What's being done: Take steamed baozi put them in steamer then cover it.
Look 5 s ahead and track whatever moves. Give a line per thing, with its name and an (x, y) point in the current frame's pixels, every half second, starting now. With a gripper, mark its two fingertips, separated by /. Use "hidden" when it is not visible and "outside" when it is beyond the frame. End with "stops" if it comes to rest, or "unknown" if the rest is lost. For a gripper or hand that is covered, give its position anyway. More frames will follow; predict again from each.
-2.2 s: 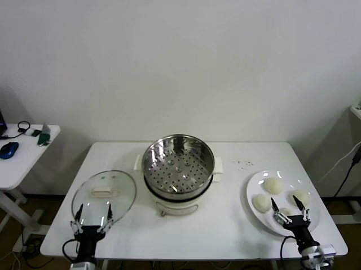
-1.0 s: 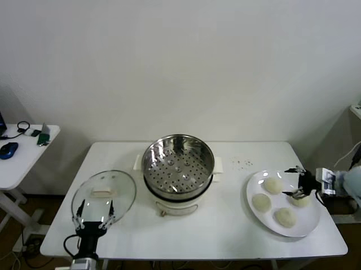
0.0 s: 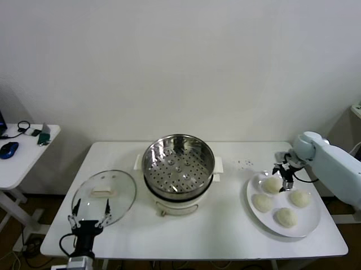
white baozi: (273, 186) (272, 186) (271, 185) (269, 172) (240, 137) (201, 134) (186, 147) (180, 153) stops
robot's right gripper: (273, 176)/(279, 194) (270, 179)/(278, 196) (271, 179)/(278, 194) (259, 156)/(268, 171) (224, 130)/(240, 141) (185, 137)/(204, 141) (172, 150)/(190, 151) (173, 157)/(192, 157) (176, 151)/(196, 153) (195, 131)/(212, 144) (243, 150)/(249, 171)

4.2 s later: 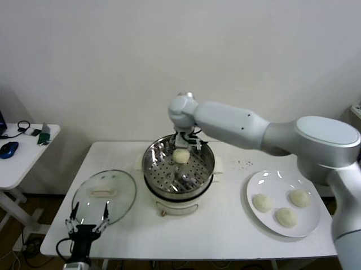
white baozi: (262, 202) (262, 202) (262, 202) (262, 202) (262, 202) (261, 202) (261, 197) (245, 156) (220, 153) (192, 160) (164, 167)
robot's left gripper: (79, 204)/(106, 204) (80, 204)/(108, 204) (81, 206)/(108, 206) (80, 209)/(107, 209) (79, 211)/(106, 211) (79, 211)/(106, 211) (78, 212)/(106, 212) (83, 211)/(110, 212) (85, 210)/(113, 210) stops
robot's right gripper: (180, 143)/(200, 148) (214, 132)/(226, 150) (255, 167)/(260, 188) (266, 190)/(270, 211) (263, 193)/(267, 213) (260, 195)/(263, 213) (260, 186)/(262, 201) (241, 143)/(243, 159) (199, 135)/(200, 151) (171, 152)/(173, 168) (163, 162)/(166, 177)

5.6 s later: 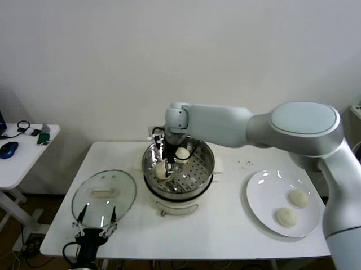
white baozi: (286, 217) (286, 217) (286, 217) (286, 217) (286, 217) (285, 217) (284, 215) (276, 196) (241, 152) (206, 158) (188, 170)
robot's right gripper: (166, 158)/(170, 176) (199, 145)/(205, 164) (251, 167)/(259, 187) (279, 197)/(288, 219) (287, 206)/(295, 227) (282, 207)/(291, 228) (281, 208)/(289, 226) (267, 184)/(278, 200) (228, 148)/(246, 158) (190, 156)/(210, 158) (176, 176)/(196, 174)

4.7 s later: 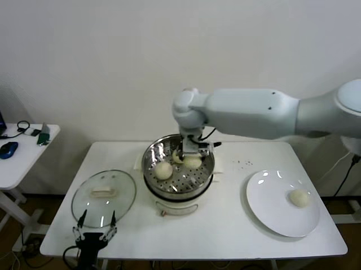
white baozi: (192, 160) (185, 176) (183, 183) stops
white baozi: (300, 198) (300, 198) (300, 198) (300, 198) (300, 198) (300, 198) (299, 198) (298, 198) (298, 198) (299, 198) (295, 191)
robot's right gripper: (183, 165)/(203, 164) (175, 182)/(194, 179) (175, 188)/(197, 186) (175, 175)/(197, 174) (196, 144)/(215, 155) (246, 149)/(257, 167) (280, 174)/(288, 193) (294, 187)/(303, 206) (298, 189)/(306, 209) (299, 191)/(306, 209) (296, 185)/(301, 202)

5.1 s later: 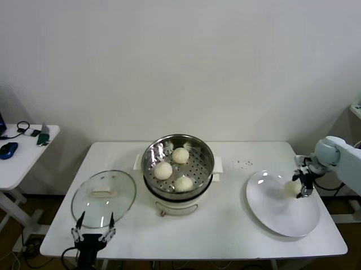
white baozi: (293, 189) (261, 149) (222, 146) (197, 152) (196, 165) stops
robot's left gripper: (85, 213)/(112, 214) (87, 212)/(114, 214) (91, 211)/(118, 214) (91, 209)/(118, 212) (91, 209)/(118, 211) (92, 207)/(118, 210) (91, 201)/(118, 204) (86, 194)/(113, 197) (80, 190)/(106, 197) (92, 189)/(103, 203) (95, 184)/(100, 198)
robot's right gripper: (293, 181)/(297, 198) (260, 142)/(262, 158) (217, 131)/(219, 147) (198, 147)/(201, 163) (199, 159)/(202, 175) (198, 156)/(201, 173) (195, 137)/(197, 156) (195, 114)/(189, 134) (230, 107)/(215, 119) (267, 131)/(248, 137) (285, 153)/(264, 155)

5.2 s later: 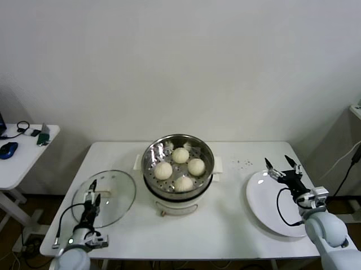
glass lid with white handle: (104, 199) (104, 199) (104, 198) (102, 197) (91, 194) (81, 185) (99, 168) (140, 156) (173, 158) (180, 161) (178, 163)
robot's left gripper: (95, 182)/(99, 195) (97, 177)/(101, 191) (99, 174)/(103, 185) (100, 180)/(101, 183) (92, 176)/(93, 177) (74, 167)/(74, 168) (88, 148)/(89, 149) (135, 132)/(136, 134) (168, 136)/(169, 138) (179, 140)/(179, 142) (176, 143)/(176, 144)
robot's right gripper: (288, 157)/(267, 159) (290, 163)/(269, 165) (287, 166)/(267, 169) (286, 169)/(265, 172) (287, 168)/(266, 172) (284, 168)/(264, 172) (277, 169)/(257, 174) (277, 171)/(257, 176) stops

